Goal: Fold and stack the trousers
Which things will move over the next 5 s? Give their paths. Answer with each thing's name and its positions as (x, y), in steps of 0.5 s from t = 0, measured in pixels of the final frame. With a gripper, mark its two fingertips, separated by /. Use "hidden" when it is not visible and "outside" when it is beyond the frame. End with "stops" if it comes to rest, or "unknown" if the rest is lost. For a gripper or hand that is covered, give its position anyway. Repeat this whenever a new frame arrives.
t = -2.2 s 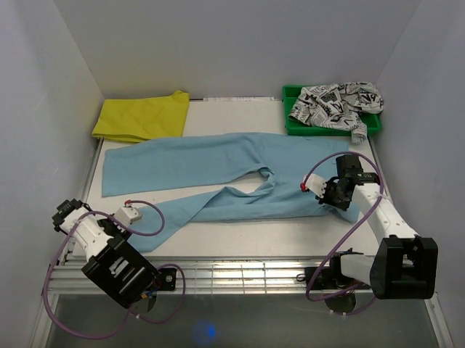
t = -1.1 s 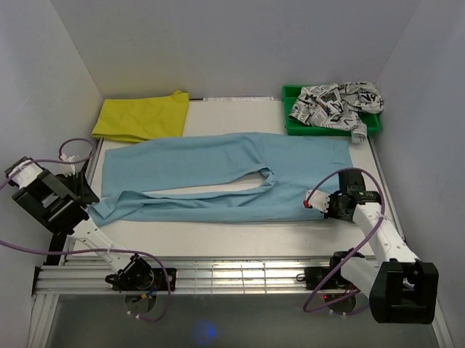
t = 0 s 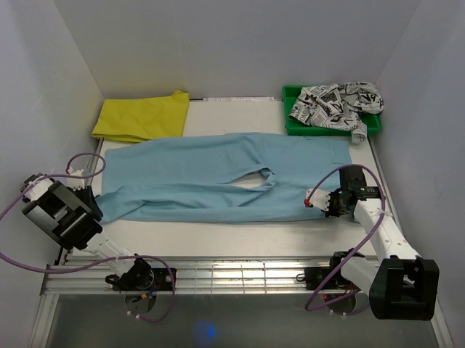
light blue trousers: (227, 178) (223, 181) (226, 189) (229, 191) (230, 191) (235, 197) (238, 199) (241, 201) stops
robot's left gripper: (96, 215)/(102, 214) (81, 197)/(81, 197) (78, 218)/(88, 214) (97, 201)/(104, 200) (123, 227)/(126, 226) (116, 202)/(121, 202) (140, 176)/(146, 175) (138, 185)/(144, 185) (164, 169)/(171, 172) (232, 181)/(234, 187) (271, 197)/(271, 203)
robot's right gripper: (343, 212)/(343, 211) (347, 211)/(347, 211) (347, 230)/(350, 209) (330, 181)/(336, 168) (332, 199)/(336, 194) (350, 209)/(353, 205) (331, 163)/(335, 159) (335, 182)/(337, 178) (326, 170)/(328, 163) (331, 188)/(333, 184) (344, 211)/(346, 209)

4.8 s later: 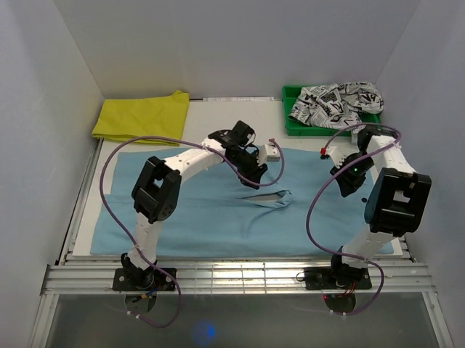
robot's left gripper: (258, 183)/(259, 189) (276, 200)/(275, 207) (274, 201)/(274, 209) (268, 193)/(268, 194) (256, 188)/(258, 192) (253, 167)/(257, 177) (290, 177)/(294, 188) (286, 181)/(290, 190) (283, 182)/(285, 187) (252, 165)/(258, 175) (172, 126)/(182, 132)
robot's right gripper: (342, 196)/(344, 193) (346, 214)/(348, 212) (350, 214)/(352, 213) (360, 220)/(362, 218) (364, 219)/(365, 217) (358, 197)/(360, 195) (348, 195)/(349, 194) (349, 194)/(350, 194) (351, 197)/(351, 197) (359, 199)/(359, 198) (352, 158)/(360, 151)

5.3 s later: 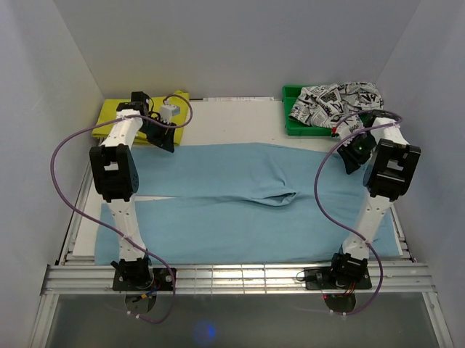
light blue trousers: (243, 205) (244, 206) (244, 208) (244, 209) (244, 209) (244, 209) (244, 208) (244, 205) (245, 199) (245, 207) (244, 219)
robot's left gripper: (166, 147)/(174, 151) (158, 178)/(162, 180) (139, 140)/(152, 148) (132, 140)/(143, 148) (135, 156)/(140, 163) (130, 151)/(137, 161) (131, 157)/(133, 160) (130, 154)/(130, 154) (126, 140)/(126, 140) (105, 167)/(105, 167) (120, 236)/(120, 236)
robot's right gripper: (347, 173)/(352, 168) (347, 179)/(350, 175) (364, 164)/(370, 153) (360, 169)/(362, 164) (360, 170)/(360, 170) (360, 170)/(360, 169) (358, 168)/(358, 168) (358, 152)/(358, 152) (363, 145)/(363, 145) (377, 168)/(377, 167) (361, 217)/(361, 217)

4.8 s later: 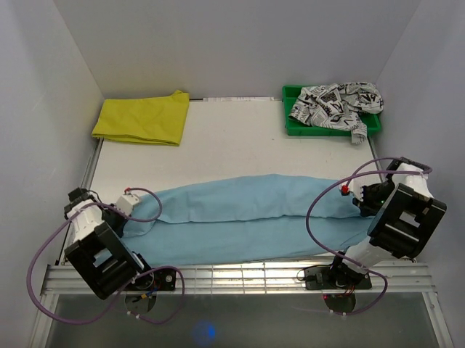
light blue trousers: (244, 221) (244, 211) (245, 184) (245, 190) (244, 196) (239, 192) stops
robot's left gripper: (120, 234)/(120, 234) (115, 210)/(115, 210) (111, 139)/(111, 139) (106, 187)/(106, 187) (109, 194)/(109, 194) (95, 181)/(95, 181) (85, 175)/(104, 183) (129, 202)/(137, 205) (125, 198)/(131, 200) (149, 190)/(159, 197) (189, 202)/(195, 212)
robot's right gripper: (362, 215)/(362, 214) (361, 206)/(361, 206) (370, 158)/(371, 158) (370, 198)/(370, 198) (370, 187)/(370, 187) (363, 204)/(363, 204) (382, 181)/(390, 159) (312, 196)/(312, 186) (302, 195)/(302, 188) (282, 213)/(280, 203) (281, 213)/(280, 208)

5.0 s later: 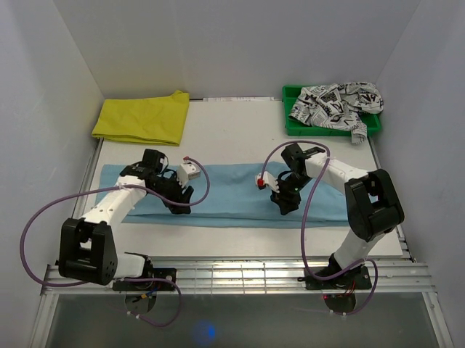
light blue trousers: (240, 195) (240, 195) (240, 196) (240, 198) (240, 199) (242, 201) (244, 200) (248, 194) (252, 193) stops
robot's left gripper: (184, 201)/(190, 211) (198, 211)/(202, 218) (201, 211)/(201, 211) (200, 228)/(200, 228) (201, 210)/(205, 221) (158, 192)/(168, 195) (152, 194)/(163, 195) (119, 193)/(130, 192) (118, 212)/(125, 216) (115, 220)/(119, 225) (116, 226)/(119, 231)
robot's right gripper: (281, 214)/(280, 207) (279, 211)/(279, 210) (280, 209)/(280, 209) (283, 217)/(282, 214) (271, 199)/(271, 191) (280, 222)/(279, 220) (284, 229)/(284, 226) (300, 212)/(301, 210) (280, 187)/(282, 179) (254, 199)/(255, 193) (251, 198)/(254, 192)

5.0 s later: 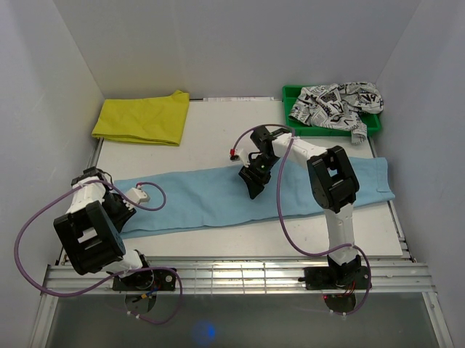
light blue trousers: (253, 194) (253, 194) (253, 194) (253, 194) (253, 194) (253, 195) (253, 195) (249, 193) (232, 196) (210, 191) (209, 191)
robot's left gripper: (116, 227)/(119, 232) (115, 224)/(118, 230) (117, 226)/(119, 231) (116, 225)/(116, 225) (117, 236)/(117, 236) (114, 236)/(116, 242) (108, 161)/(124, 171) (177, 173)/(187, 178) (160, 175)/(168, 177) (137, 133)/(155, 140) (170, 114)/(187, 123)
robot's right gripper: (251, 198)/(254, 192) (251, 198)/(255, 192) (251, 198)/(255, 192) (250, 197)/(255, 191) (250, 198)/(255, 191) (250, 198)/(255, 191) (246, 197)/(251, 188) (307, 187)/(311, 180) (297, 198)/(300, 189) (270, 179)/(274, 168) (260, 170)/(263, 161)

